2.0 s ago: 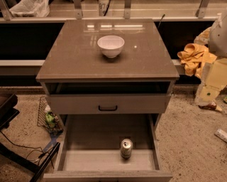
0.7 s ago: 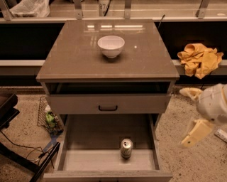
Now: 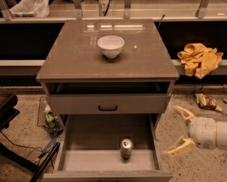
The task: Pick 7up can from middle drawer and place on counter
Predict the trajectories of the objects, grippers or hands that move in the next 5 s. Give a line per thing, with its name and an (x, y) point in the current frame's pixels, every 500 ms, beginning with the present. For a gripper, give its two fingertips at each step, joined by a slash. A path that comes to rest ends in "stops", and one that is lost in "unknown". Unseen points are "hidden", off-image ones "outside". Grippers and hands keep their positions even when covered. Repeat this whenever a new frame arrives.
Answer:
7up can: (126, 149) (126, 149) (126, 149) (126, 149) (126, 149) (126, 149) (126, 149) (126, 149) (126, 149) (127, 149) (129, 143)
robot gripper: (167, 154)/(174, 108) (158, 156)/(165, 112) (149, 158)/(157, 116) (139, 160)/(144, 120) (130, 163)/(134, 125) (125, 165)/(127, 130) (122, 163)/(124, 133) (120, 156)/(120, 139) (120, 154)/(120, 141) (121, 154)/(121, 140) (123, 145)/(123, 132)

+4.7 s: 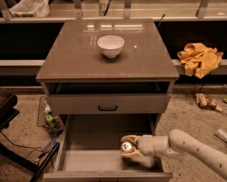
7up can: (127, 149) (130, 140) (125, 129) (117, 118) (109, 107) (93, 84) (78, 57) (63, 43) (59, 44) (58, 48) (57, 52)
robot gripper: (121, 154)/(121, 140) (124, 141)/(123, 128) (118, 128)/(118, 115) (109, 114)/(110, 102) (99, 100)/(101, 89) (81, 76)/(86, 66) (62, 45)/(70, 38) (46, 29)/(56, 24) (42, 31)/(51, 26) (41, 35)/(51, 30) (41, 40)/(50, 35)

